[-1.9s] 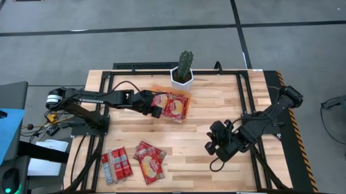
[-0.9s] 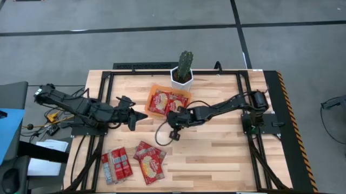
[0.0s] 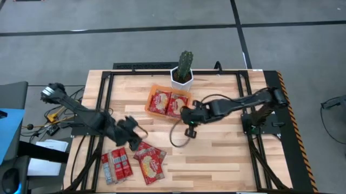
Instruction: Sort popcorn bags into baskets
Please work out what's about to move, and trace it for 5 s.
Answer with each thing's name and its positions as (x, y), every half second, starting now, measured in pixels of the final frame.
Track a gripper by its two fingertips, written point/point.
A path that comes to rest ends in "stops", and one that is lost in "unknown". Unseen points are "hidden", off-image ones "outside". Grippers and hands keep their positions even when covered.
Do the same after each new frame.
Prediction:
red popcorn bag: (151, 166) (151, 166) (151, 166) (156, 167) (159, 164) (163, 152) (168, 127) (171, 107) (172, 108) (175, 105) (177, 105)
red popcorn bag: (150, 154) (150, 154) (150, 154) (150, 154) (152, 150) (154, 148) stops
red popcorn bag with blue label: (120, 164) (120, 164) (120, 164) (121, 163) (123, 160) stops
red popcorn bag with blue label: (113, 168) (113, 168) (113, 168) (116, 168) (120, 166) (123, 165) stops
robot's left gripper: (139, 136)/(143, 140) (145, 159)/(149, 165) (140, 170)/(145, 171) (150, 166)/(155, 166) (157, 159)/(157, 159) (160, 153)/(160, 153) (166, 125)/(166, 125) (168, 103)/(168, 103) (170, 104)/(170, 104) (172, 97)/(172, 97) (173, 102)/(174, 102)
robot's right gripper: (185, 123)/(185, 122) (193, 143)/(193, 143) (191, 158)/(192, 158) (189, 163)/(190, 162) (187, 158)/(188, 157) (194, 147)/(195, 147) (203, 140)/(203, 139) (217, 126)/(217, 126) (218, 115)/(219, 114) (216, 112)/(216, 112) (215, 111)/(215, 111)

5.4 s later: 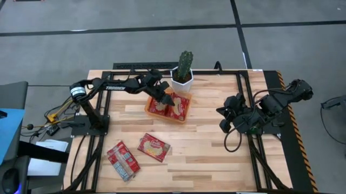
red popcorn bag: (154, 148) (154, 148) (154, 148) (154, 148) (154, 150) (153, 153) (158, 146) (162, 117) (161, 95) (161, 98) (160, 102)
robot's left gripper: (172, 104)/(175, 104) (160, 107)/(163, 110) (150, 132)/(153, 139) (160, 138)/(160, 145) (155, 143)/(154, 149) (153, 147)/(153, 147) (160, 145)/(160, 145) (161, 100)/(161, 100) (157, 90)/(157, 90) (157, 92)/(157, 92) (156, 103)/(160, 103)
robot's right gripper: (216, 111)/(216, 110) (219, 115)/(220, 114) (223, 124)/(223, 123) (213, 140)/(213, 139) (212, 148)/(212, 147) (211, 147)/(211, 146) (212, 148)/(212, 147) (211, 146)/(211, 145) stops

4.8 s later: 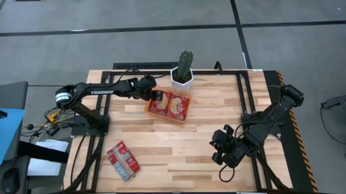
red popcorn bag with blue label: (125, 159) (125, 159) (125, 159) (124, 159) (135, 151) (147, 143) (151, 140) (151, 140) (151, 140) (151, 140) (155, 141)
red popcorn bag with blue label: (123, 164) (123, 164) (123, 164) (122, 164) (131, 155) (141, 144) (145, 139) stops
robot's left gripper: (155, 96)/(158, 97) (139, 125)/(144, 129) (128, 149)/(134, 153) (111, 171)/(118, 174) (118, 161)/(124, 165) (143, 148)/(149, 153) (141, 137)/(148, 139) (146, 132)/(152, 138) (138, 128)/(142, 134) (137, 131)/(142, 133) (144, 140)/(149, 143)
robot's right gripper: (210, 144)/(210, 143) (210, 144)/(210, 143) (208, 142)/(209, 141) (208, 141)/(208, 140) (208, 142)/(209, 141) (207, 140)/(208, 140) (206, 141)/(207, 141) (204, 148)/(204, 147) stops

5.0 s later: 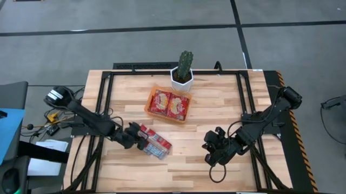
red popcorn bag with blue label: (154, 141) (159, 140) (160, 137) (164, 136) (165, 136) (165, 136) (166, 135) (168, 135) (171, 135) (172, 136) (175, 139)
red popcorn bag with blue label: (146, 140) (151, 142) (152, 143) (153, 143) (153, 143) (153, 143) (153, 142) (152, 142) (153, 143) (155, 146) (156, 149)
robot's left gripper: (144, 140)/(148, 142) (151, 144)/(152, 144) (157, 139)/(157, 139) (156, 117)/(156, 117) (151, 130)/(152, 132) (145, 131)/(151, 135) (150, 136)/(156, 139) (154, 132)/(159, 135) (162, 135)/(166, 138) (166, 137)/(167, 137) (169, 139)/(169, 139)
robot's right gripper: (202, 148)/(203, 146) (202, 147)/(203, 146) (202, 147)/(202, 147) (203, 148)/(203, 147) (203, 151)/(205, 148) (196, 145)/(199, 142) (189, 149)/(191, 147) (184, 145)/(187, 143) (181, 143)/(183, 141) (181, 144)/(183, 141) (185, 144)/(187, 141)

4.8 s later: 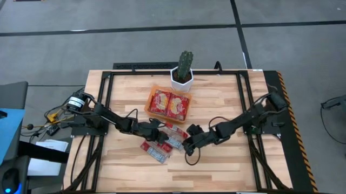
red popcorn bag with blue label: (173, 136) (178, 143) (165, 109) (156, 99) (161, 102) (163, 104) stops
robot's left gripper: (169, 139)/(169, 139) (171, 143)/(171, 143) (169, 122)/(169, 122) (156, 102)/(156, 102) (163, 104)/(163, 104) (165, 107)/(165, 104) (165, 113)/(165, 107) (153, 102)/(154, 100) (147, 98)/(149, 97) (148, 103)/(151, 102) (149, 117)/(153, 118)
robot's right gripper: (181, 145)/(183, 142) (192, 144)/(194, 141) (196, 144)/(198, 141) (196, 143)/(197, 140) (196, 142)/(197, 139) (196, 142)/(197, 139) (193, 132)/(194, 129) (183, 110)/(185, 108) (174, 110)/(176, 107) (170, 102)/(172, 99) (166, 106)/(168, 103)

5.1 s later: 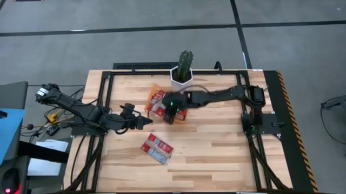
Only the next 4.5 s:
robot's left gripper: (148, 119)/(152, 120) (147, 126)/(151, 127) (146, 128)/(150, 130) (142, 132)/(148, 136) (144, 142)/(150, 147) (145, 143)/(151, 147) (145, 143)/(150, 145) (145, 144)/(150, 146) (148, 143)/(152, 145) (151, 140)/(151, 140)
robot's right gripper: (164, 112)/(166, 108) (159, 115)/(160, 112) (166, 109)/(168, 106) (171, 114)/(173, 110) (182, 134)/(184, 130) (185, 141)/(187, 137) (180, 159)/(181, 155) (172, 161)/(173, 157) (165, 155)/(166, 151) (171, 155)/(172, 151)

